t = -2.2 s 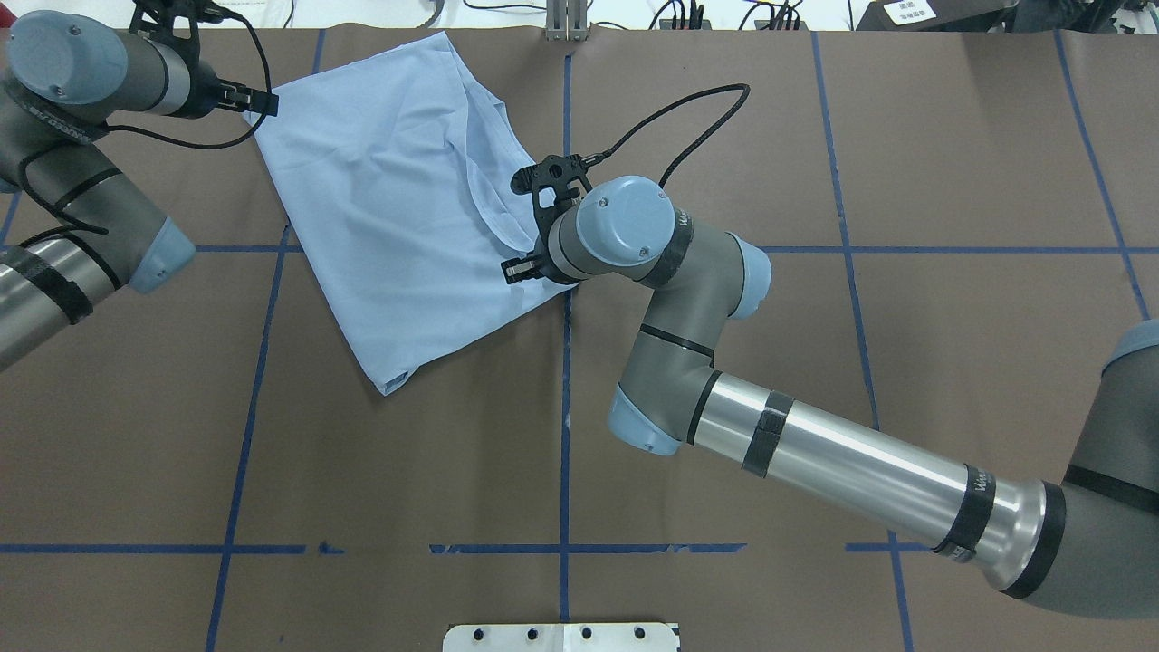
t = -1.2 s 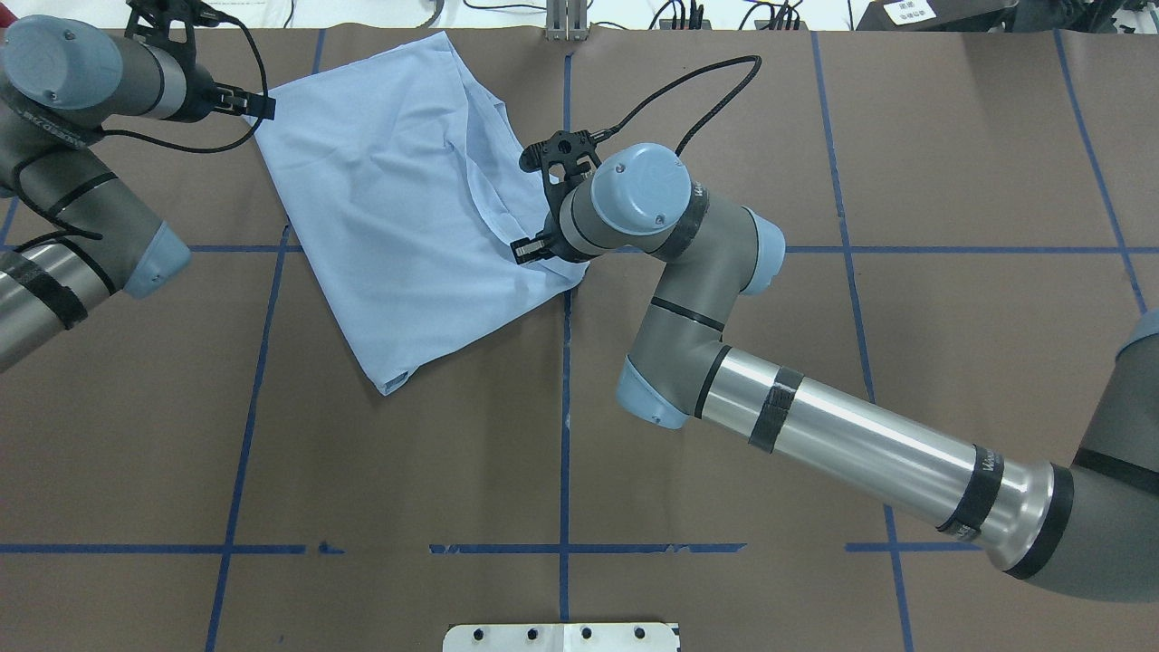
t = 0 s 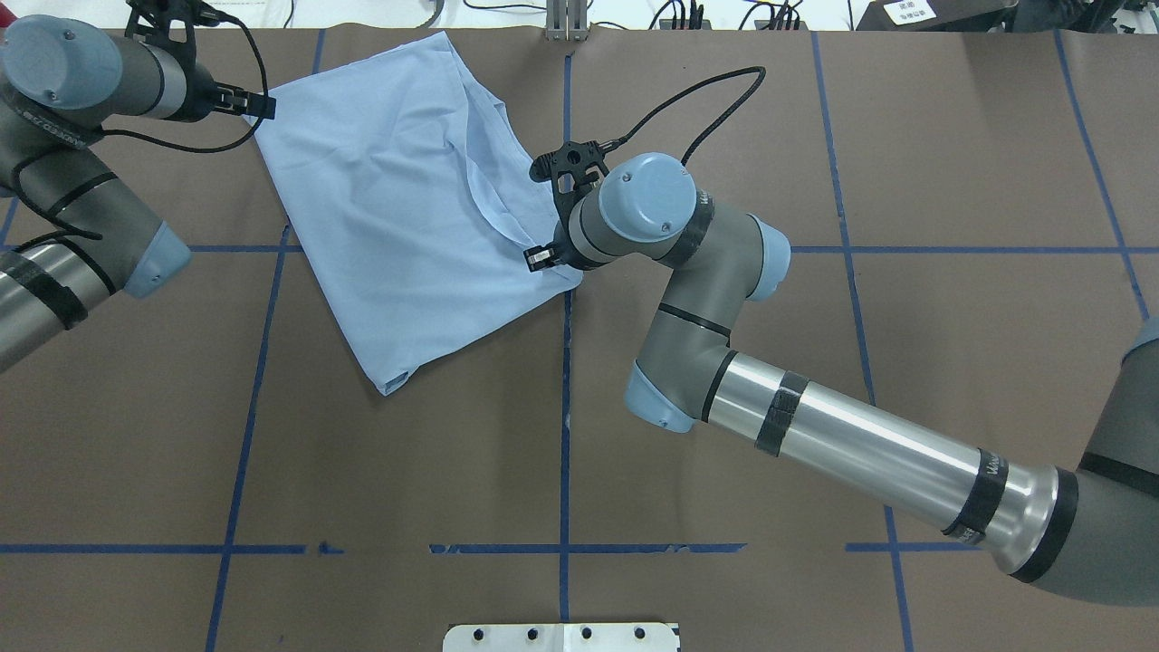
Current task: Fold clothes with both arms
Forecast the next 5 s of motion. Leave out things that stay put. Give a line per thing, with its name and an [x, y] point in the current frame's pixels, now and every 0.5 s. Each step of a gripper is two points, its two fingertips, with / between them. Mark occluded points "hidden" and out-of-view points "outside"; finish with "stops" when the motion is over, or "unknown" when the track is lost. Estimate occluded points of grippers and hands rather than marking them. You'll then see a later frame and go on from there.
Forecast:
light blue shirt: [415, 210] [419, 212] [423, 215] [426, 216] [426, 216] [426, 216] [427, 216] [430, 217] [450, 229] [497, 257] [529, 278]
robot's right gripper: [569, 256]/[569, 256] [593, 283]/[595, 283] [547, 263]/[591, 262] [513, 222]/[569, 230] [526, 222]/[577, 223] [533, 226]/[576, 225] [539, 225]/[572, 224] [552, 222]/[555, 222] [589, 246]/[591, 246] [652, 323]/[655, 323] [686, 379]/[691, 379]

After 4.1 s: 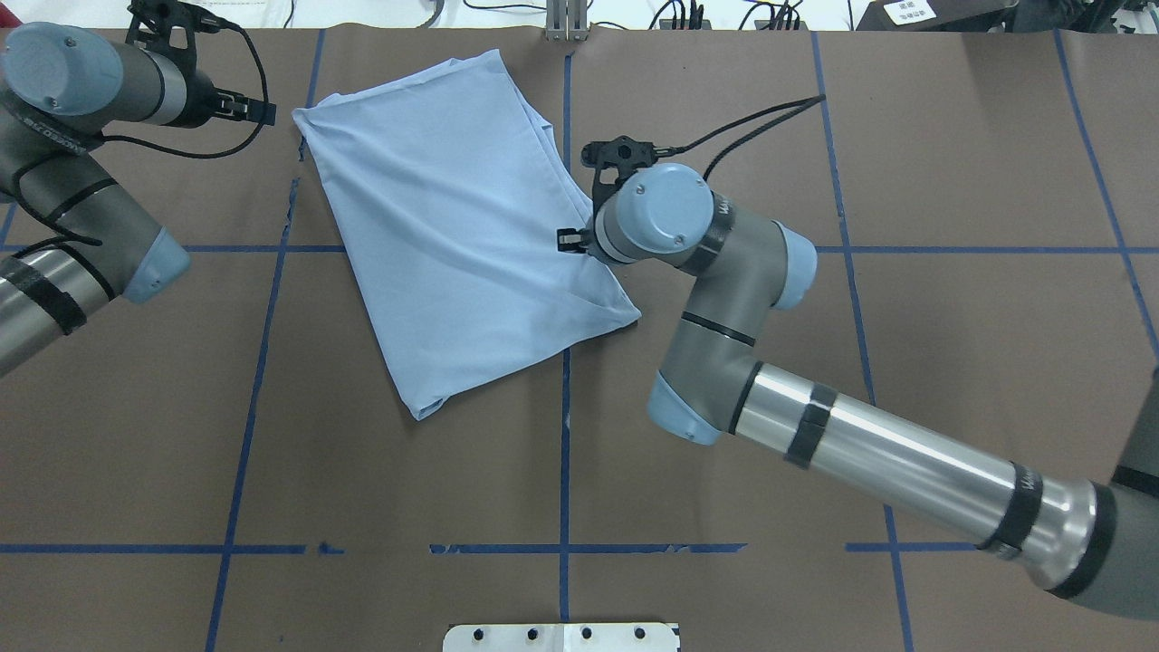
light blue shirt: [458, 234] [511, 265] [534, 282] [554, 298] [570, 312] stops
robot's left gripper: [207, 100]/[269, 115] [207, 100]/[270, 115] [215, 96]/[277, 111] [278, 174]/[335, 176] [358, 363]/[420, 350] [434, 469]/[485, 447] [446, 473]/[492, 453] [443, 476]/[488, 456] [452, 476]/[490, 460] [454, 479]/[490, 464] [476, 474]/[477, 474]
robot's right gripper: [607, 260]/[610, 260] [662, 344]/[665, 344] [682, 381]/[695, 380] [672, 364]/[725, 364] [686, 352]/[745, 361] [684, 347]/[743, 358] [684, 346]/[743, 357] [685, 346]/[744, 357] [685, 346]/[744, 357] [686, 343]/[745, 355] [670, 338]/[728, 361]

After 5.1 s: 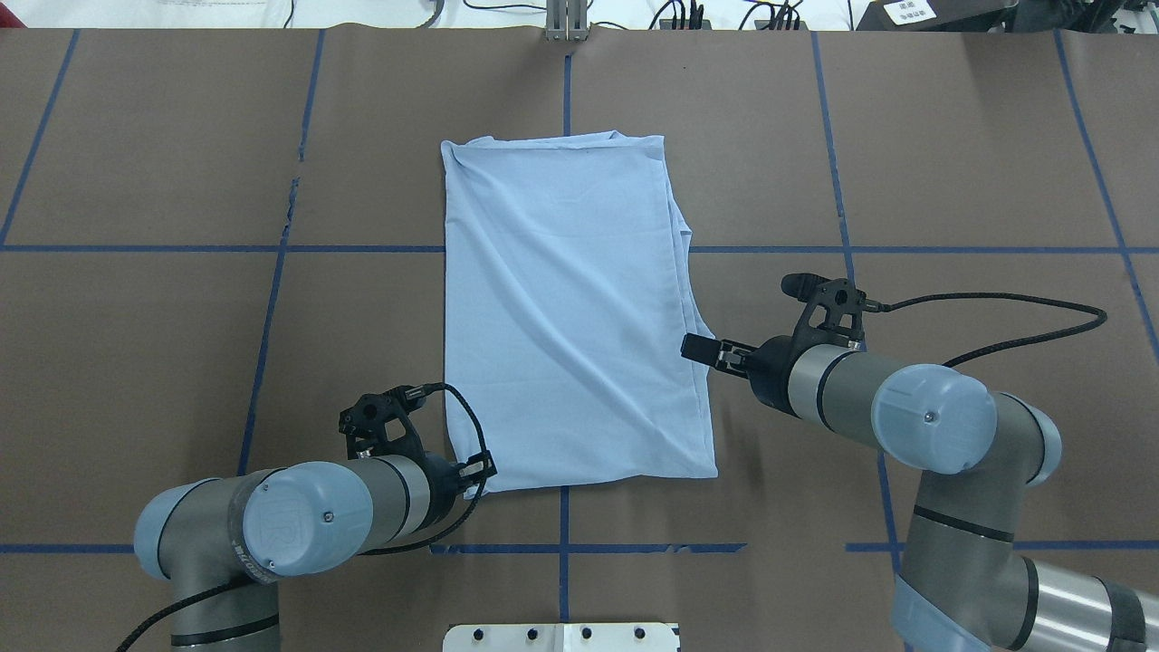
robot's right gripper: [658, 337]/[716, 364] [639, 375]/[688, 411] [639, 421]/[684, 462] [621, 448]/[667, 490] [618, 449]/[661, 489] [612, 445]/[649, 481] [611, 443]/[642, 473] [613, 441]/[648, 475] [617, 442]/[644, 470] [626, 447]/[628, 449] [620, 438]/[622, 440]

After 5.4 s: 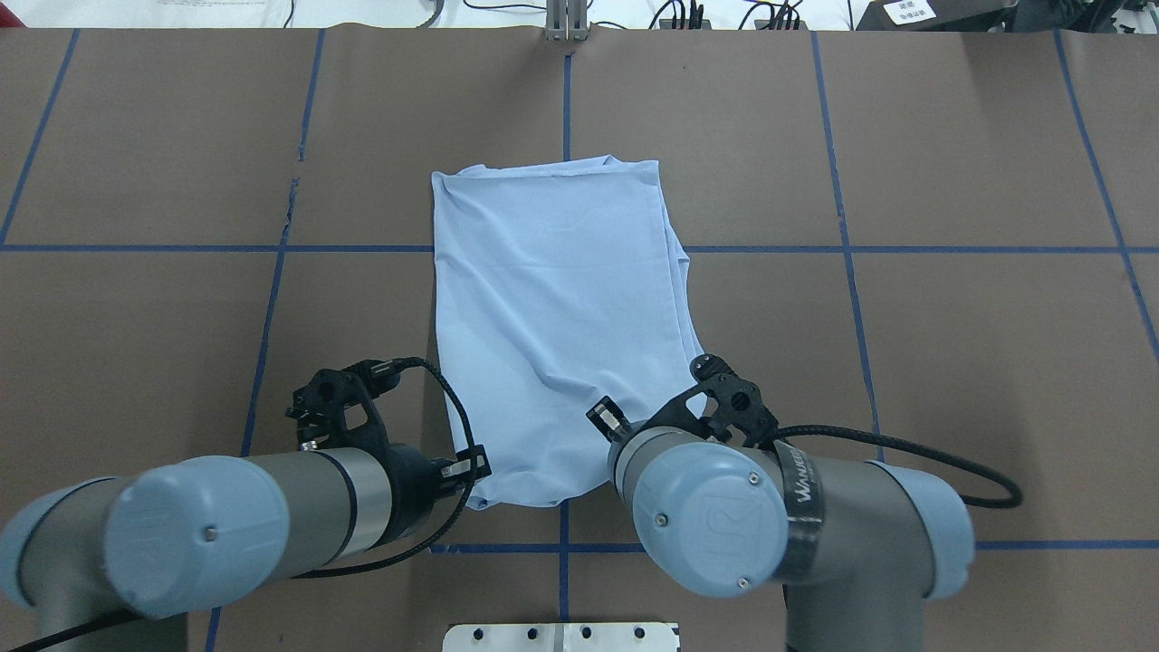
light blue shirt: [567, 333] [564, 384] [561, 372] [560, 349] [560, 336] [561, 331] [561, 328] stops
robot's left gripper: [474, 470]/[475, 470] [436, 498]/[437, 498] [433, 406]/[435, 406] [431, 289]/[432, 289] [442, 244]/[443, 244] [441, 247]/[442, 247] [432, 247]/[461, 243] [388, 225]/[454, 225] stops
robot's right gripper: [627, 444]/[629, 446] [664, 485]/[667, 488] [631, 386]/[634, 389] [621, 306]/[623, 308] [601, 275]/[603, 277] [609, 265]/[611, 267] [596, 238]/[616, 252] [561, 254]/[623, 280] [574, 288]/[638, 297] [640, 229]/[702, 225] [687, 144]/[751, 137]

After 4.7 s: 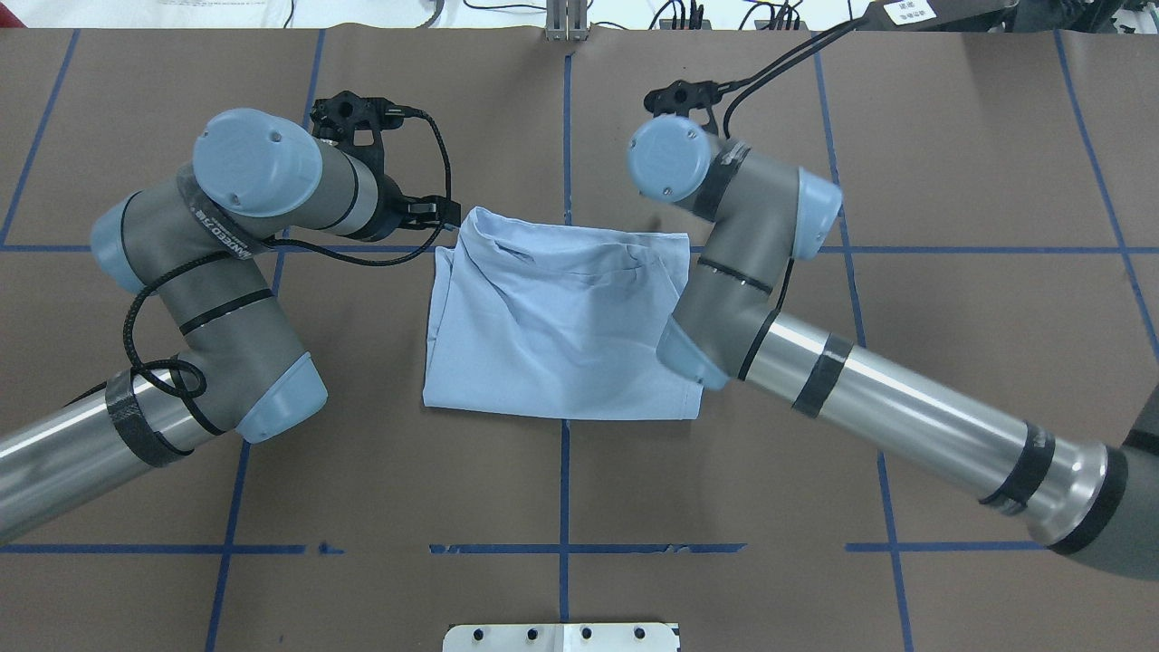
robot's left gripper: [382, 222]/[448, 222] [386, 229]/[452, 229] [424, 273]/[488, 271] [449, 273]/[511, 266] [409, 228]/[470, 222] [381, 179]/[442, 175] [357, 158]/[421, 158] [180, 87]/[256, 109] outside outside outside
robot's right gripper: [670, 191]/[732, 183] [685, 135]/[749, 129] [683, 130]/[746, 126] [683, 130]/[747, 126] [684, 131]/[748, 127] [671, 133]/[735, 134] [652, 143]/[717, 149] [825, 88]/[897, 80] [1080, 69]/[1152, 50] outside outside

